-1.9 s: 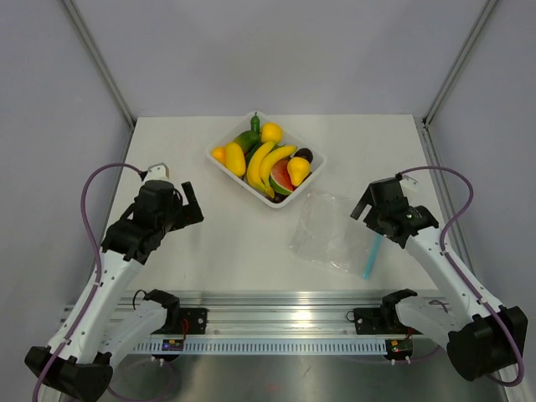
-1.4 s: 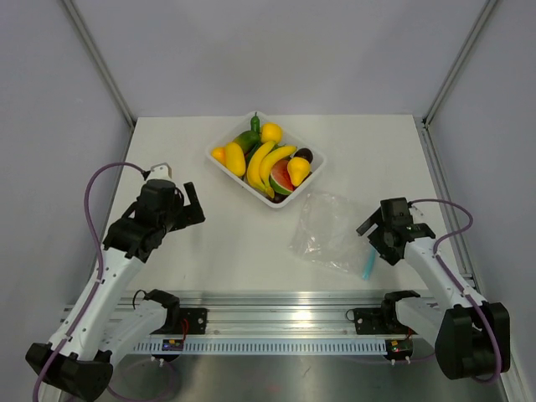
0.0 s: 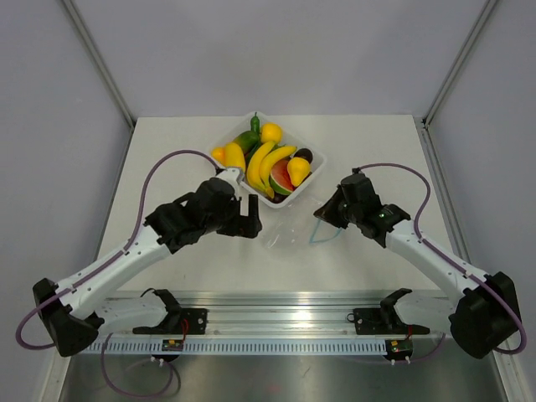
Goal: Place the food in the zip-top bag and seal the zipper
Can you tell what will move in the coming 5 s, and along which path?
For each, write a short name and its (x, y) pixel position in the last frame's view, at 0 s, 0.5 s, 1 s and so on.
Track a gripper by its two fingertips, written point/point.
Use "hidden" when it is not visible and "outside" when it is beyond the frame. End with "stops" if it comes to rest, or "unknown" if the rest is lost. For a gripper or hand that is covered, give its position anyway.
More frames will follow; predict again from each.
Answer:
clear zip-top bag with blue zipper: (302, 224) (295, 224) (294, 224) (294, 225) (297, 225) (298, 222) (304, 219) (344, 194) (356, 200) (344, 232) (340, 233)
robot's left gripper: (232, 221)/(261, 226) (272, 213)/(300, 220) (287, 218)/(311, 225) (302, 227)/(305, 228) (304, 226)/(304, 226) (303, 220)/(303, 220) (298, 219)/(298, 219) (323, 191)/(323, 191) (308, 233)/(310, 233) (303, 221)/(324, 225) (323, 222)/(323, 222)
robot's right gripper: (317, 213)/(317, 213) (306, 211)/(306, 211) (309, 211)/(309, 211) (310, 212)/(310, 212) (327, 193)/(344, 203) (324, 216)/(342, 226) (328, 222)/(329, 223) (375, 166)/(375, 166) (354, 213)/(354, 213) (340, 210)/(340, 210) (336, 211)/(339, 211)

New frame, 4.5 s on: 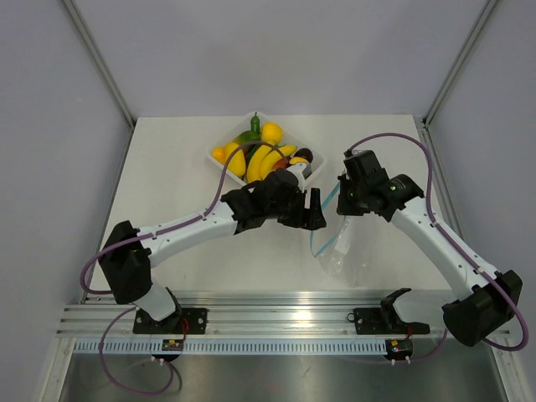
clear zip-top bag with blue zipper: (343, 234) (340, 233) (339, 220) (341, 222) (348, 224) (351, 223) (351, 221) (351, 220) (351, 221) (351, 222) (348, 218)
robot's left gripper: (304, 220)/(325, 224) (322, 222)/(322, 222) (318, 219)/(318, 219) (319, 215)/(320, 215) (301, 201)/(322, 206) (262, 168)/(285, 169) (274, 171)/(301, 172) (283, 168)/(308, 168) (285, 169)/(308, 170) (287, 169)/(307, 169) (282, 161)/(302, 160)
robot's right gripper: (339, 210)/(339, 210) (335, 212)/(340, 212) (351, 207)/(351, 207) (352, 209)/(352, 209) (348, 208)/(348, 208) (344, 203)/(344, 203) (346, 202)/(346, 202) (346, 201)/(346, 201) (346, 201)/(346, 201) (347, 203)/(347, 203) (343, 201)/(343, 201)

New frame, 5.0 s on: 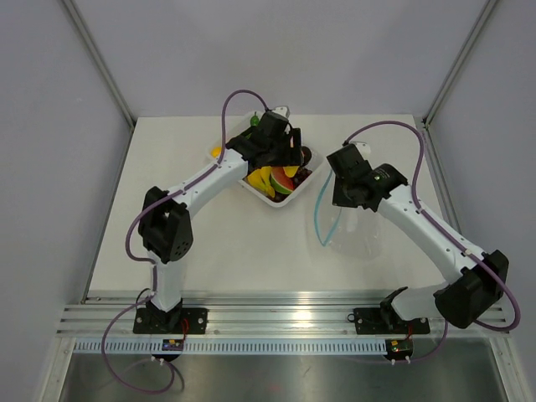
clear zip-top bag with blue zipper: (348, 218) (332, 206) (327, 202) (321, 204) (312, 206) (320, 207) (330, 208) stops
yellow pear: (291, 162) (290, 162) (296, 178) (299, 190) (300, 200) (320, 211) (340, 223) stops
robot's left gripper: (281, 161)/(302, 160) (279, 160)/(299, 160) (286, 176)/(305, 177) (291, 187)/(308, 187) (289, 190)/(311, 190) (284, 187)/(304, 191) (255, 165)/(276, 167) (256, 167)/(274, 169) (260, 170)/(281, 172) (256, 159)/(277, 163) (256, 160)/(272, 164)
robot's right gripper: (341, 200)/(341, 200) (324, 187)/(324, 187) (319, 186)/(319, 186) (316, 184)/(316, 184) (314, 185)/(314, 185) (326, 187)/(326, 187) (335, 189)/(335, 189) (337, 192)/(337, 192) stops

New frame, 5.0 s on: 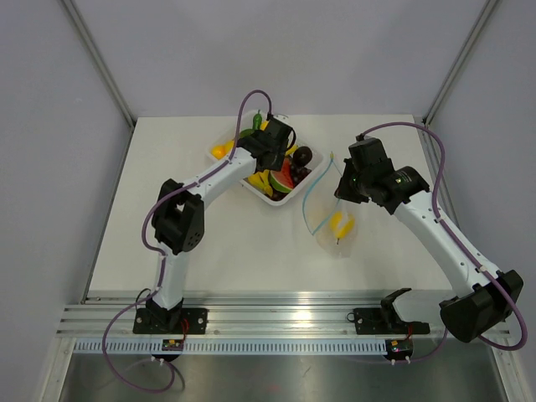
clear zip-top bag with blue zipper: (331, 209) (331, 209) (331, 209) (331, 209) (331, 209) (328, 209) (324, 209) (323, 211) (322, 217) stops
oblong yellow mango: (234, 158) (234, 158) (234, 158) (233, 161) (226, 149) (255, 164) (297, 174) (315, 189) (323, 222) (324, 226) (319, 225)
robot's left gripper: (256, 160)/(272, 164) (254, 154)/(270, 157) (222, 147)/(248, 144) (225, 156)/(245, 153) (219, 142)/(237, 138) (245, 147)/(263, 145) (292, 168)/(307, 168) (311, 187)/(325, 186) (310, 182)/(332, 184) (280, 193)/(303, 198) (305, 208)/(305, 208)
robot's right gripper: (337, 193)/(337, 193) (337, 193)/(337, 193) (337, 193)/(337, 193) (337, 193)/(337, 193) (337, 194)/(337, 194) (332, 193)/(332, 193) (324, 192)/(324, 192) (328, 192)/(328, 192) (329, 194)/(329, 194) (329, 195)/(329, 195) (336, 196)/(336, 196)

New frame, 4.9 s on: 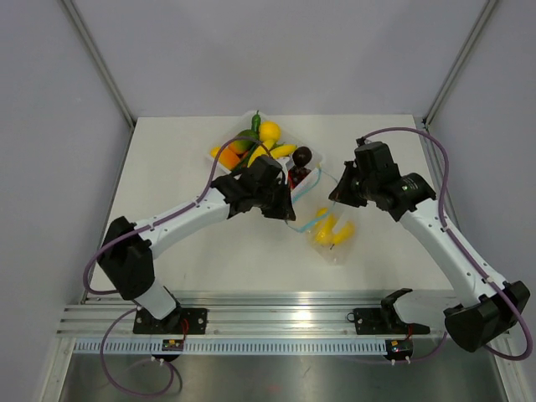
clear zip-top bag with blue zipper: (323, 218) (319, 213) (338, 198) (337, 208) (337, 210) (328, 213) (328, 209) (330, 209) (327, 216) (342, 202) (336, 208)
yellow pear: (343, 233) (322, 221) (351, 219) (354, 227) (349, 228) (316, 233) (317, 233) (319, 231) (328, 217) (353, 218) (329, 230)
oblong yellow mango: (324, 226) (305, 221) (336, 227) (337, 235) (333, 232) (326, 218) (328, 218) (327, 219) (313, 230) (330, 227) (333, 219)
robot's left gripper: (295, 217)/(295, 217) (323, 196)/(323, 196) (318, 195)/(318, 195) (317, 204)/(317, 204) (317, 207)/(317, 207) (321, 219)/(321, 219) (318, 212)/(318, 212) (320, 206)/(320, 206) (329, 210)/(329, 210) (329, 194)/(329, 194) (324, 213)/(324, 213)
robot's right gripper: (332, 196)/(332, 196) (346, 202)/(346, 202) (352, 194)/(352, 194) (351, 208)/(351, 208) (354, 200)/(354, 200) (352, 216)/(352, 216) (348, 205)/(357, 208) (356, 201)/(356, 201) (354, 212)/(354, 212) (359, 191)/(359, 191) (359, 197)/(359, 197)

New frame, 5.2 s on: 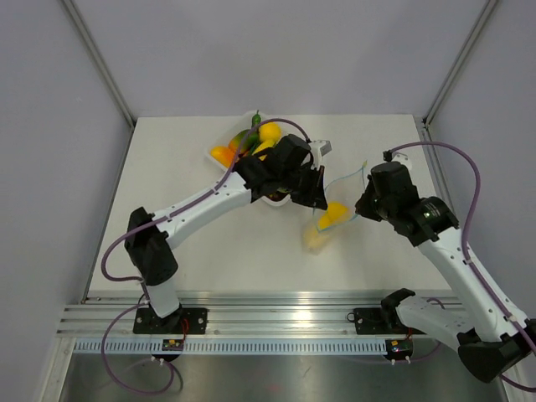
clear zip-top bag with blue zipper: (332, 211) (327, 216) (328, 213) (336, 209) (347, 209) (344, 217) (342, 217) (341, 216) stops
yellow pear: (316, 236) (332, 213) (324, 220) (330, 228) (361, 221) stops
oblong yellow mango: (333, 215) (312, 233) (318, 226) (337, 221) (347, 234) (345, 238) stops
robot's left gripper: (327, 208)/(327, 208) (319, 224)/(319, 224) (323, 213)/(323, 213) (328, 204)/(328, 204) (324, 204)/(324, 204) (311, 212)/(324, 214) (291, 175)/(311, 178) (250, 154)/(275, 157) (262, 146)/(282, 154) (265, 149)/(280, 158) (264, 154)/(272, 161)
robot's right gripper: (358, 204)/(358, 204) (355, 212)/(363, 215) (354, 212)/(361, 214) (356, 208)/(356, 208) (368, 202)/(368, 202) (354, 210)/(354, 210) (350, 209)/(350, 209) (349, 207)/(349, 207) (347, 206)/(347, 206) stops

